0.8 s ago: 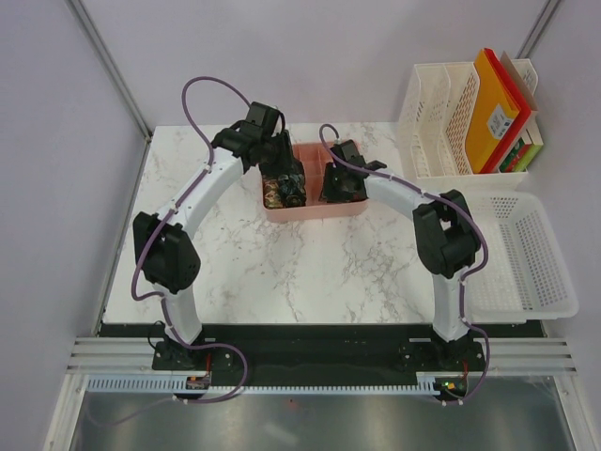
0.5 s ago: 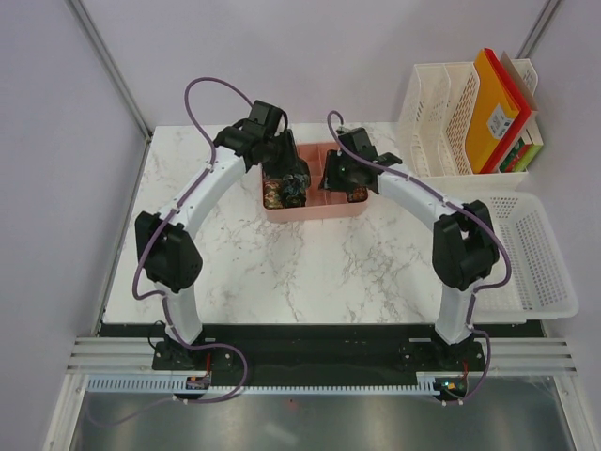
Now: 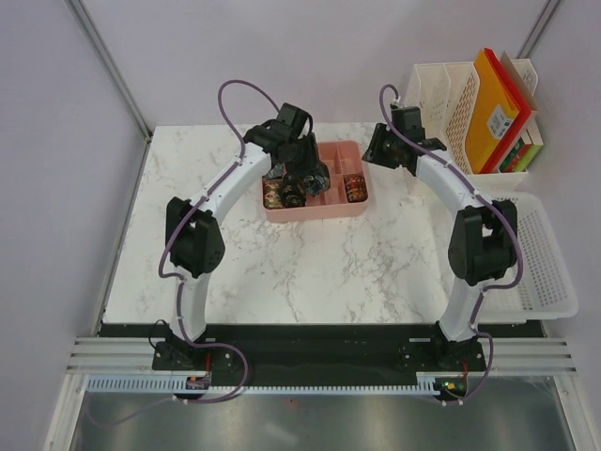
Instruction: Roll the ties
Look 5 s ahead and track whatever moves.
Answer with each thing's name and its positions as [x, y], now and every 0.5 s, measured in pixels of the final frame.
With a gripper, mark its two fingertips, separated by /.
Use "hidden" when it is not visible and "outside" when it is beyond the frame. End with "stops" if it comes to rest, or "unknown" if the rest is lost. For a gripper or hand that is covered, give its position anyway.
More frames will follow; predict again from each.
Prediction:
pink divided organizer box: [314, 180] [312, 180] [307, 184] [305, 187] stops
dark blue floral rolled tie: [316, 179] [304, 187] [295, 195] [295, 197] [297, 198] [294, 197] [294, 197] [299, 199] [301, 200] stops
red-orange patterned rolled tie: [355, 188] [353, 190] [349, 195] [345, 198] stops
black patterned rolled tie: [293, 193] [289, 192] [283, 195] stops
robot's left gripper: [310, 178]/[322, 174] [298, 190]/[310, 186] [290, 191]/[303, 187] [300, 191]/[312, 188] [289, 194]/[301, 192] [286, 192]/[298, 189] [287, 192]/[299, 189] [295, 198]/[308, 196] [296, 195]/[308, 193] [298, 195]/[310, 194] [301, 194]/[314, 194]
robot's right gripper: [363, 158]/[373, 161] [360, 174]/[363, 175] [357, 183]/[357, 183] [354, 187]/[354, 187] stops

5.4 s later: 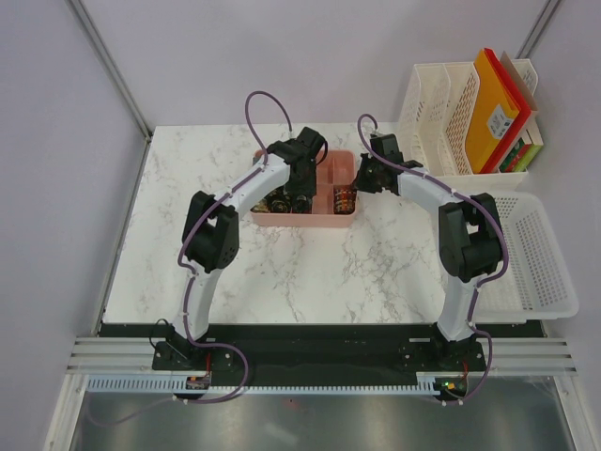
pink divided organizer box: [304, 188] [304, 188] [304, 188] [304, 188] [302, 189] [301, 189] [300, 189] [300, 189] [300, 189] [300, 184] [302, 174]
dark blue floral rolled tie: [301, 200] [302, 200] [302, 200] [302, 200] [301, 200] [300, 199] [299, 198] [299, 198] [299, 198] [299, 193] [300, 181]
red-orange patterned rolled tie: [345, 199] [345, 199] [345, 199] [344, 199] [343, 199] [341, 200] [340, 200] [340, 200] [340, 200] [340, 195] [341, 181]
gold patterned rolled tie: [261, 197] [261, 197] [261, 197] [261, 197] [259, 198] [258, 198] [256, 198] [256, 198] [256, 198] [257, 194] [260, 183]
black patterned rolled tie: [279, 197] [279, 197] [279, 197] [279, 197] [278, 197] [276, 197] [274, 197] [274, 197] [274, 197] [275, 193] [278, 181]
grey-blue rolled tie: [265, 168] [265, 168] [265, 168] [265, 168] hidden hidden hidden [261, 169] [261, 169] [261, 165] [262, 154]
robot's left gripper: [297, 196]/[309, 196] [297, 201]/[309, 201] [293, 200]/[312, 200] [290, 196]/[314, 196] [290, 194]/[317, 194] [296, 183]/[324, 184] [281, 162]/[313, 163] [230, 164]/[258, 161] [226, 231]/[246, 238] [245, 226]/[264, 231] [243, 190]/[267, 196]
robot's right gripper: [352, 188]/[352, 188] [352, 188]/[352, 188] [352, 188]/[352, 188] [352, 188]/[352, 188] [350, 188]/[350, 188] [350, 188]/[350, 188] [340, 188]/[351, 192] [338, 165]/[360, 173] [348, 206]/[371, 211] [336, 224]/[354, 227] [341, 196]/[364, 199]

